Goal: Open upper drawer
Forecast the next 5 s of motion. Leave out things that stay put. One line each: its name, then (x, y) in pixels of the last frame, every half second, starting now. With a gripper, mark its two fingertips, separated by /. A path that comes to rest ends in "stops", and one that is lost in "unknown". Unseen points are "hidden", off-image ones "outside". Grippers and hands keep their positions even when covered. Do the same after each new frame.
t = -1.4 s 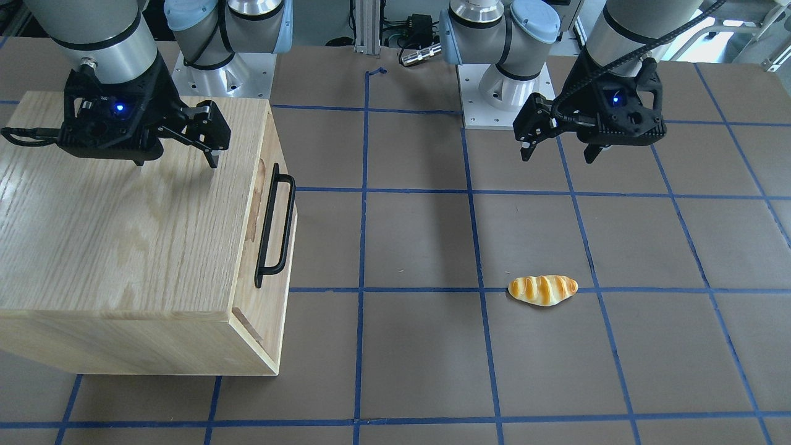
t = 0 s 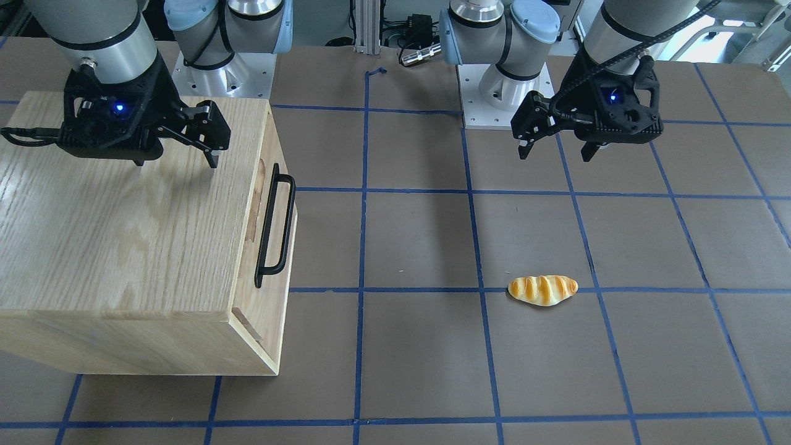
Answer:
robot's left gripper: (581, 157)/(524, 155) (587, 158)/(530, 157) (594, 159)/(536, 158) (559, 172)/(502, 169) (484, 183)/(425, 177) (403, 199)/(345, 187) (361, 211)/(305, 195) (343, 226)/(287, 209) (334, 228)/(280, 210) (330, 240)/(276, 221) (337, 251)/(283, 232)

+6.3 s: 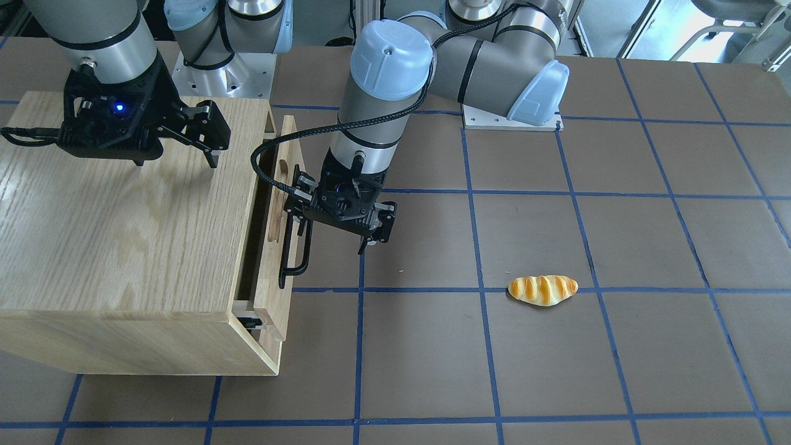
wooden upper drawer with black handle: (187, 227) (198, 227) (210, 227) (222, 227) (234, 227) (246, 227) (254, 227) (261, 227) (268, 227) (276, 227) (279, 227)
robot's left gripper: (358, 251)/(304, 235) (372, 253)/(317, 239) (382, 256)/(327, 242) (395, 259)/(340, 245) (405, 260)/(350, 246) (415, 259)/(360, 245) (428, 257)/(373, 244) (433, 258)/(378, 245) (437, 258)/(382, 245) (446, 261)/(390, 245) (453, 261)/(398, 245)

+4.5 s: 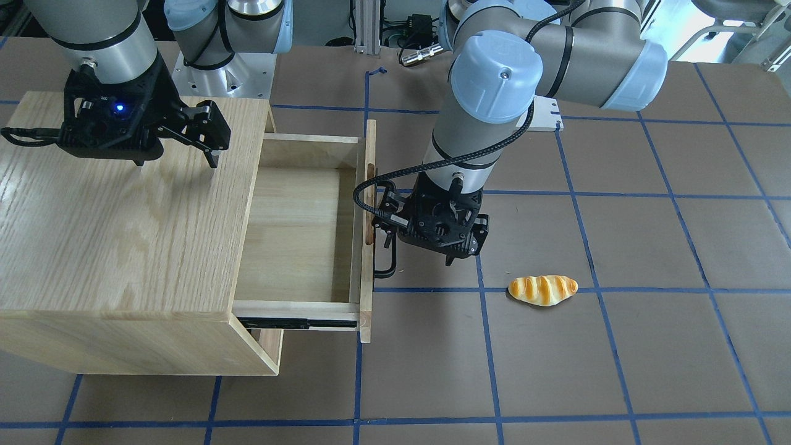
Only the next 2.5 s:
robot's left gripper: (445, 260)/(390, 245) (453, 262)/(398, 245) (463, 236)/(405, 220) (532, 210)/(470, 201) (600, 178)/(538, 177) (603, 164)/(543, 165)

